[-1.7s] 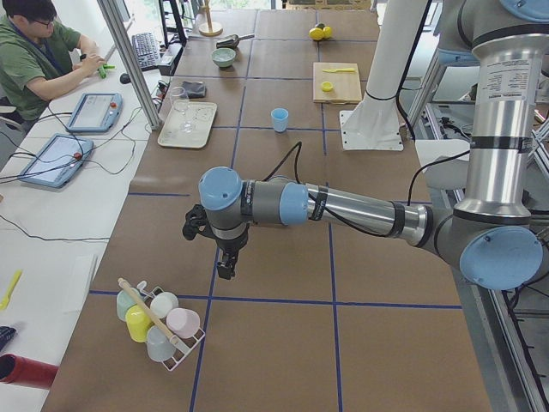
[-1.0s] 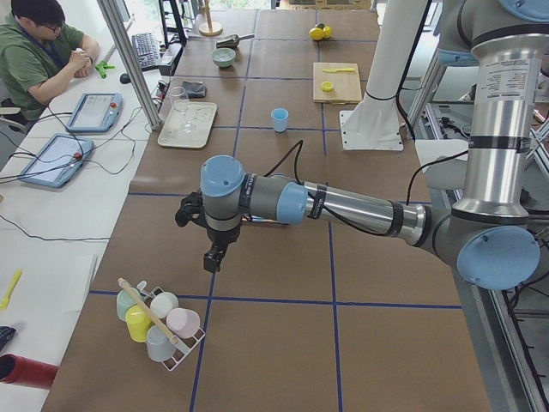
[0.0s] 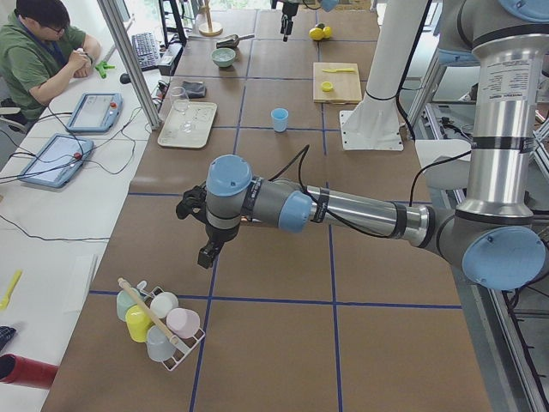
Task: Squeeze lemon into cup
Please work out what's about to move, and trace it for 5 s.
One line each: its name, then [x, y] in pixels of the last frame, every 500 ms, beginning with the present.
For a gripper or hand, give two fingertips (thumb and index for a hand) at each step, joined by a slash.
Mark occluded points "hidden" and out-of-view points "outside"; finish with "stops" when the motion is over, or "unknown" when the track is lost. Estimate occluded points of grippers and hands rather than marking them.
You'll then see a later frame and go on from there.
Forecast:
robot's right gripper: [285, 41]/[282, 34] [302, 65]/[301, 57] [317, 77]/[315, 69] [323, 84]/[321, 75] [324, 90]/[321, 80] [327, 91]/[324, 82] stops

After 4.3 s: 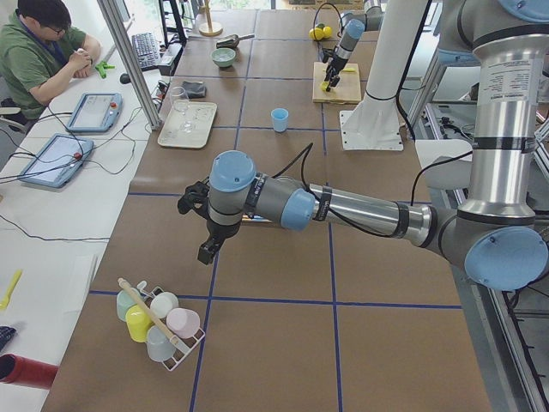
yellow lemon slice: [326, 86] [325, 85] [323, 84] [320, 82] [317, 79] [312, 79] [305, 81] [296, 88] [289, 96] [282, 104] [277, 110]
robot's right gripper: [328, 91]/[326, 84] [328, 90]/[325, 84] [326, 87]/[324, 82] [322, 83]/[320, 78] [320, 81]/[318, 77] [316, 80]/[315, 76] [308, 84]/[307, 78] [295, 91]/[296, 86] [285, 103]/[286, 97] [278, 110]/[279, 105] [278, 112]/[279, 107]

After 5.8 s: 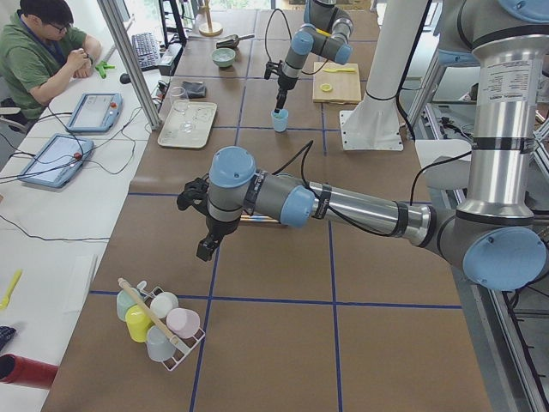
robot's left gripper: [208, 257]/[227, 232] [192, 236]/[215, 215] [182, 203]/[207, 186] [202, 198]/[219, 179] [217, 205]/[229, 186] [232, 218]/[239, 201] [239, 223]/[245, 208] [240, 217]/[248, 204] [240, 220]/[248, 208] [242, 220]/[246, 211] [243, 224]/[246, 215]
robot's right gripper: [277, 113]/[279, 100] [258, 89]/[257, 77] [242, 43]/[238, 33] [256, 17]/[250, 8] [272, 12]/[268, 5] stops

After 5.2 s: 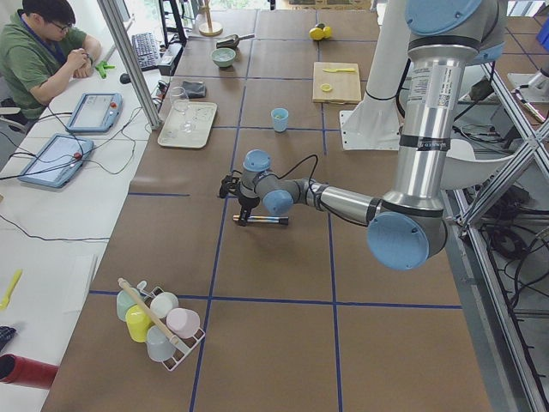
metal muddler with black tip: [261, 220] [261, 220] [261, 220] [261, 220] [260, 220] [260, 220] [260, 220] [246, 152] [250, 113] [262, 93] [278, 89]
hand on the left: [80, 51]/[87, 55] [80, 51]/[87, 55] [80, 51]/[87, 55] [80, 51]/[87, 55] [81, 52]/[87, 55] [81, 52]/[88, 55] [82, 52]/[89, 56] [101, 61]/[111, 64] [99, 61]/[108, 66] [94, 59]/[103, 64] [92, 57]/[101, 61]
hand on the right: [85, 58]/[81, 69] [85, 58]/[81, 69] [85, 58]/[81, 69] [85, 58]/[81, 69] [85, 59]/[81, 69] [84, 59]/[81, 70] [84, 59]/[81, 70] [69, 65]/[70, 73] [58, 65]/[62, 71] [59, 64]/[61, 70] [71, 63]/[69, 70]
robot's left gripper: [243, 226]/[246, 216] [243, 226]/[247, 216] [243, 226]/[247, 216] [243, 226]/[247, 216] [243, 226]/[247, 217] [244, 224]/[246, 218] [242, 210]/[245, 205] [232, 147]/[237, 143] [228, 97]/[234, 94] [255, 82]/[261, 79] [269, 78]/[275, 74]

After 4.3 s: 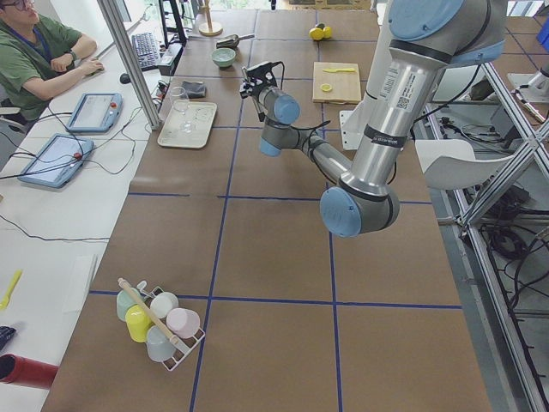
metal muddler with black tip: [254, 94] [271, 90] [277, 93] [276, 100] [274, 105] [267, 103] [261, 100] [254, 101] [245, 137] [242, 167] [244, 194]
hand on the left: [95, 59]/[104, 65] [93, 58]/[102, 62] [89, 56]/[97, 60] [83, 54]/[89, 58] [77, 52]/[82, 56] stops
hand on the right: [53, 64]/[57, 70] [66, 64]/[66, 70] [73, 62]/[70, 69] [77, 60]/[73, 69] [80, 58]/[75, 69] stops
robot's left gripper: [244, 83]/[250, 80] [266, 81]/[272, 77] [269, 76]/[274, 73] [265, 84]/[270, 81] [267, 96]/[272, 93] [269, 83]/[274, 80] [262, 71]/[267, 67] [244, 90]/[249, 87] [231, 129]/[235, 125] [222, 167]/[225, 163] [228, 198]/[228, 193]

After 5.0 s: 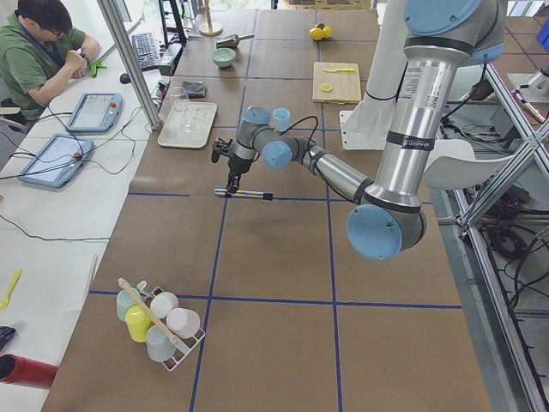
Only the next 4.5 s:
metal muddler with black tip: [244, 194] [251, 202] [258, 206] [261, 207] [261, 209] [262, 209] [262, 209] [262, 209] hidden hidden
robot's left gripper: [227, 197]/[228, 192] [235, 209]/[235, 205] [244, 208]/[245, 204] [246, 210]/[247, 206] [246, 211]/[248, 202] [245, 198]/[249, 182] [217, 212]/[229, 194] [210, 270]/[222, 244] [229, 299]/[239, 268] [231, 294]/[242, 263]

